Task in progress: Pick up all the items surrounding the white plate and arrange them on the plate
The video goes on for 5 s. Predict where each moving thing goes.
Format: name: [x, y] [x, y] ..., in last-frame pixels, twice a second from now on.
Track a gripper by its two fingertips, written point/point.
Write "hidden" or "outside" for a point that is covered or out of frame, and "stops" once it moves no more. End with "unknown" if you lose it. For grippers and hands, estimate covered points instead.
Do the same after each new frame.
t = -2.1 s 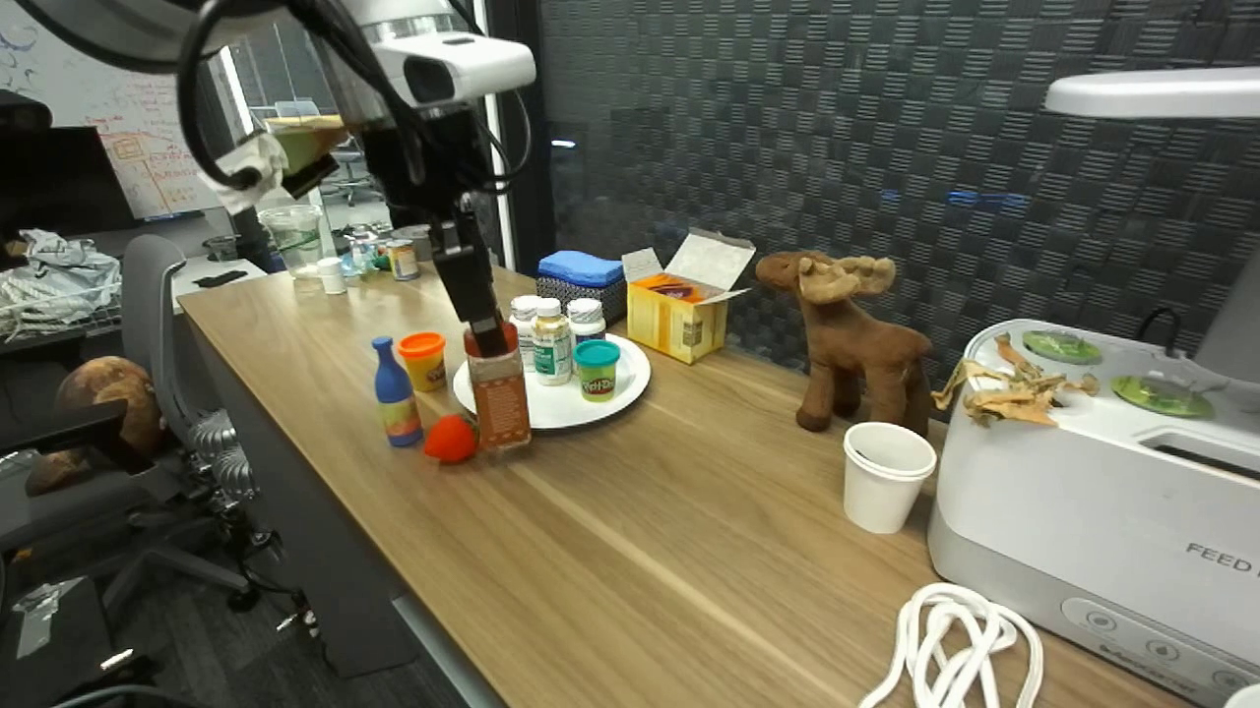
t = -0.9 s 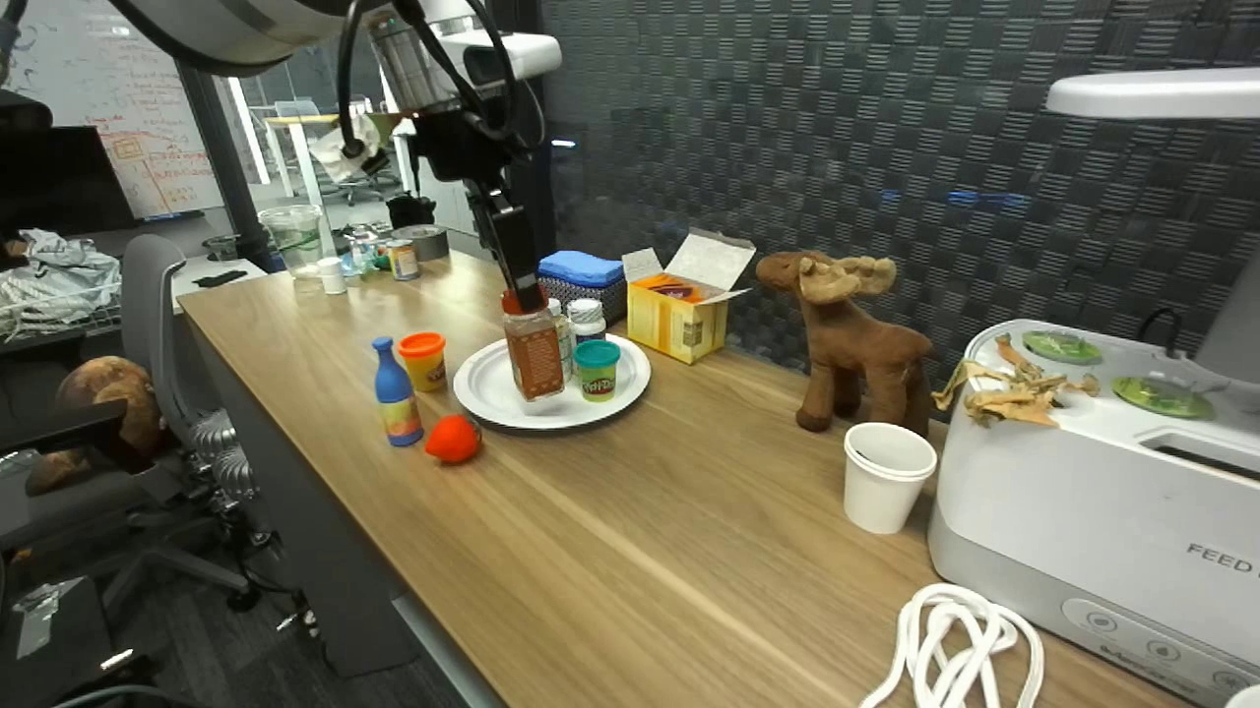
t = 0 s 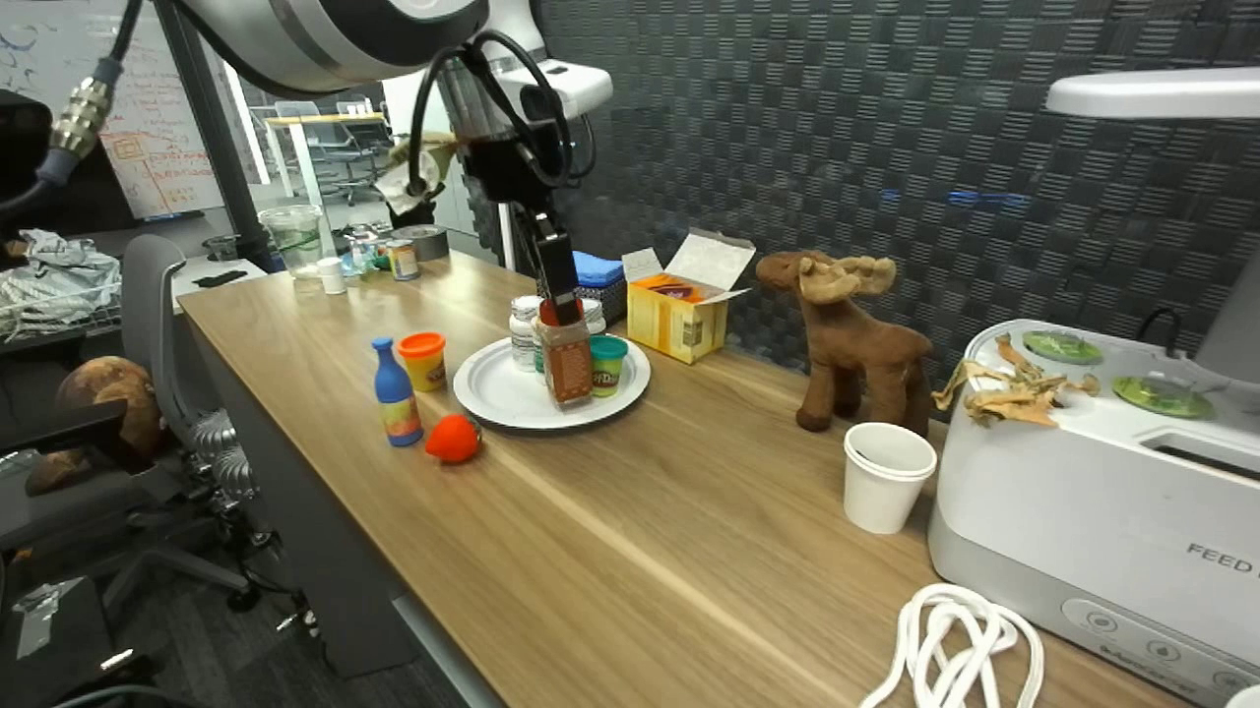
Play-Doh tub with orange lid: [423, 362] [423, 362] [423, 362] [423, 362] [423, 362] [423, 362] [423, 362] [423, 362] [425, 362] [431, 344] [448, 323]
gripper: [570, 321]/[559, 304] [568, 327]/[557, 309] [581, 327]/[568, 310] [574, 318]/[551, 294] [541, 238]/[515, 221] [441, 303]/[420, 276] [423, 353]/[399, 329] [431, 351]/[404, 333] [432, 360]/[410, 344] [436, 347]/[419, 335] [453, 312]/[436, 302]

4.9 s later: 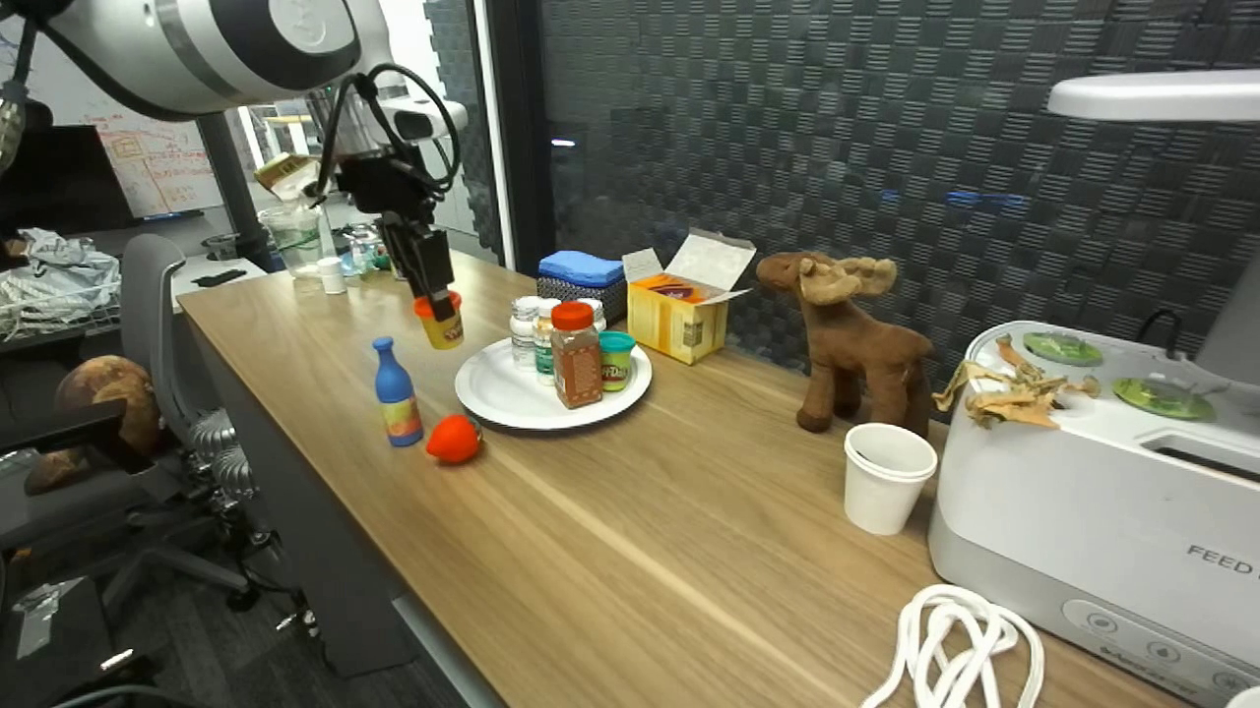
Play-Doh tub with orange lid: [441, 321] [468, 330] [482, 354] [486, 358] [489, 360] stops
gripper: [445, 317]/[429, 306] [473, 325]/[456, 316] [486, 346]/[469, 336] [490, 351]/[474, 341] [492, 354]/[476, 344] [495, 343]/[467, 326] [484, 311]/[465, 297] [435, 353]/[438, 325] [423, 402]/[435, 358] [423, 428]/[431, 380] [430, 445]/[434, 396]

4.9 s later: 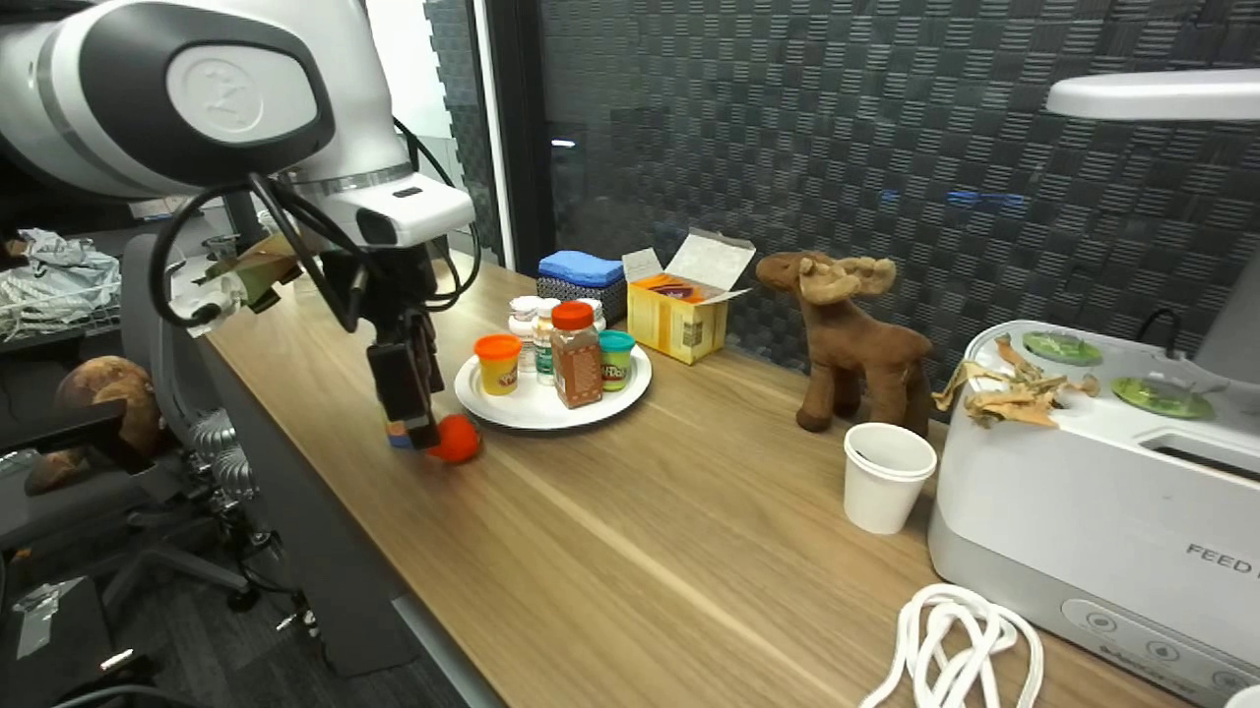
red toy strawberry: [453, 439] [457, 438] [476, 435] [480, 435] [479, 435] [482, 436] [488, 441] [498, 438] [508, 435] [513, 343] [511, 327]
gripper: [429, 443]/[433, 394] [438, 451]/[439, 420] [439, 440]/[439, 437] [436, 452]/[436, 433] [437, 447]/[433, 402] [464, 453]/[457, 402] [479, 462]/[475, 423] [479, 480]/[477, 440] [500, 467]/[497, 434] [520, 366]/[511, 341] [501, 362]/[491, 340]

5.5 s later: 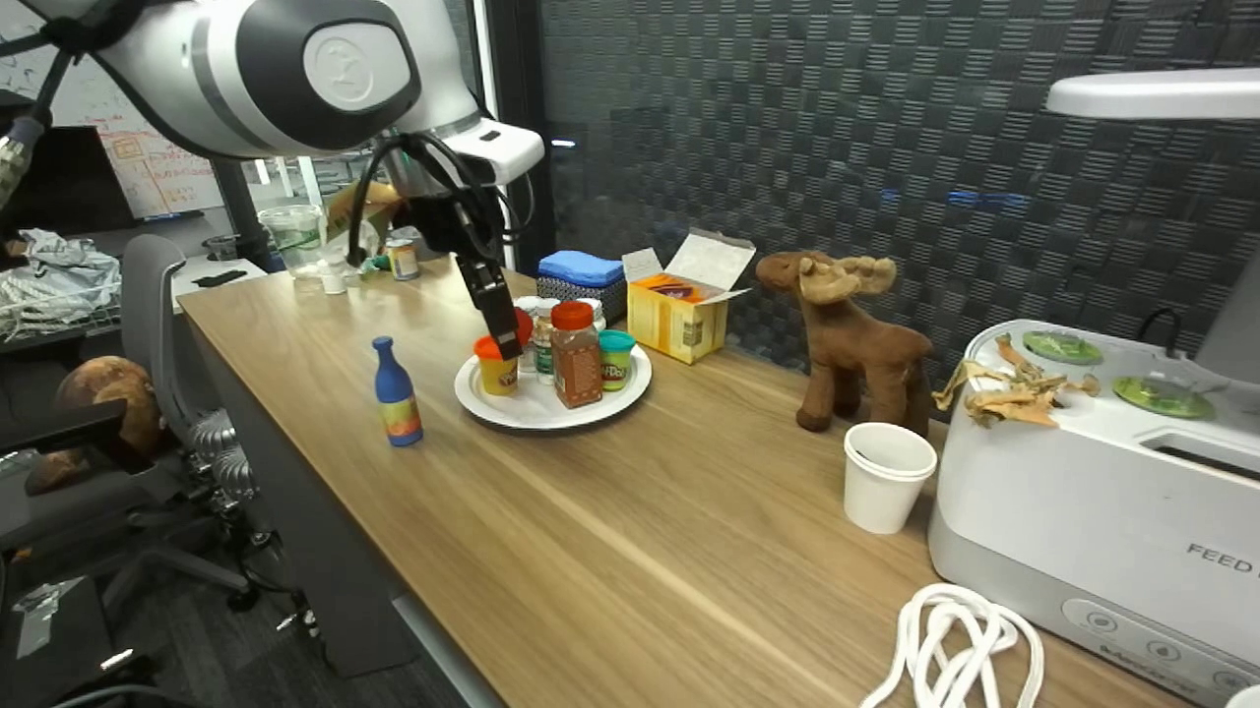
red toy strawberry: [508, 330] [519, 319] [526, 344] [532, 372] [538, 395] stops
blue toy bottle: [396, 393] [396, 393] [396, 393] [396, 393] [396, 393] [396, 393] [396, 393] [396, 393] [394, 393] [394, 384] [422, 372]
gripper: [513, 355]/[501, 334] [524, 345]/[512, 323] [528, 347]/[511, 315] [529, 343]/[508, 306] [511, 328]/[495, 301] [396, 326]/[398, 300] [376, 349]/[383, 318] [395, 358]/[398, 329] [402, 358]/[403, 348] [400, 345]/[401, 338] [428, 334]/[430, 327]

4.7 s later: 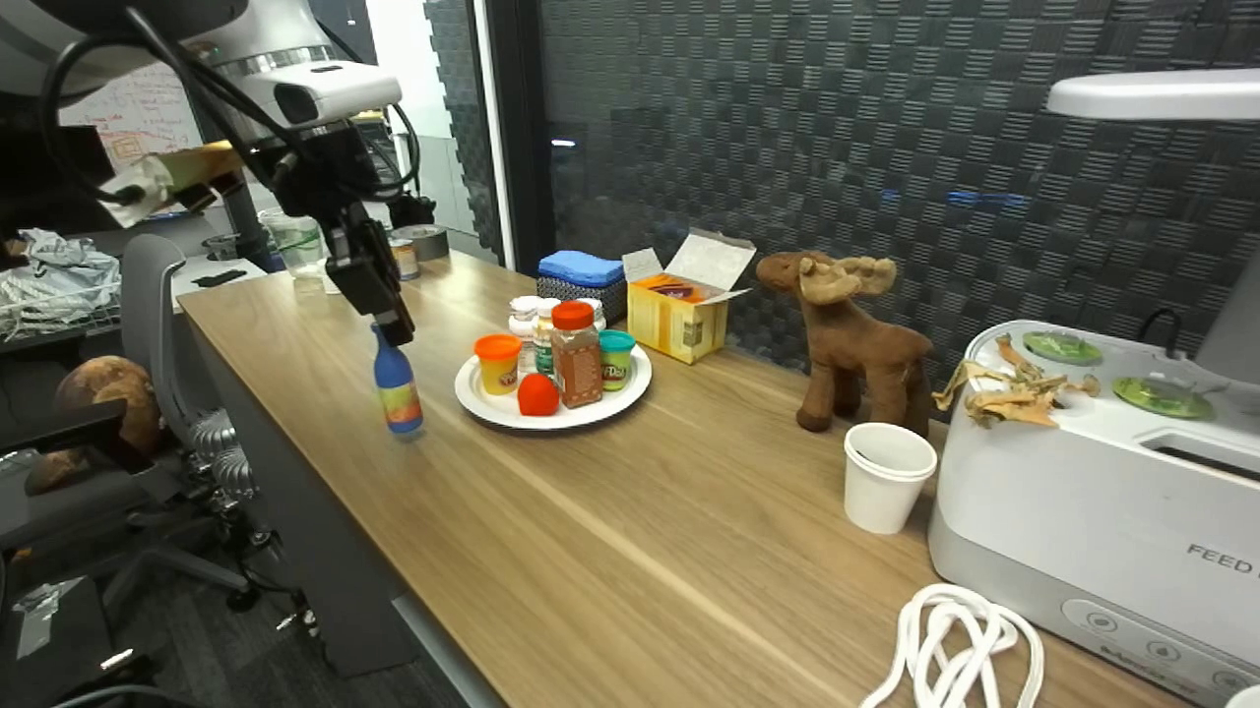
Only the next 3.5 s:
blue toy bottle: [396, 380] [435, 368] [468, 356] [486, 352] [500, 352] [507, 361] stops
gripper: [404, 341]/[405, 334] [442, 330]/[443, 322] [478, 312]/[478, 305] [508, 326]/[508, 319] [516, 317]/[515, 310] [523, 328]/[522, 321] [533, 326]/[530, 313] [474, 257]/[469, 236]

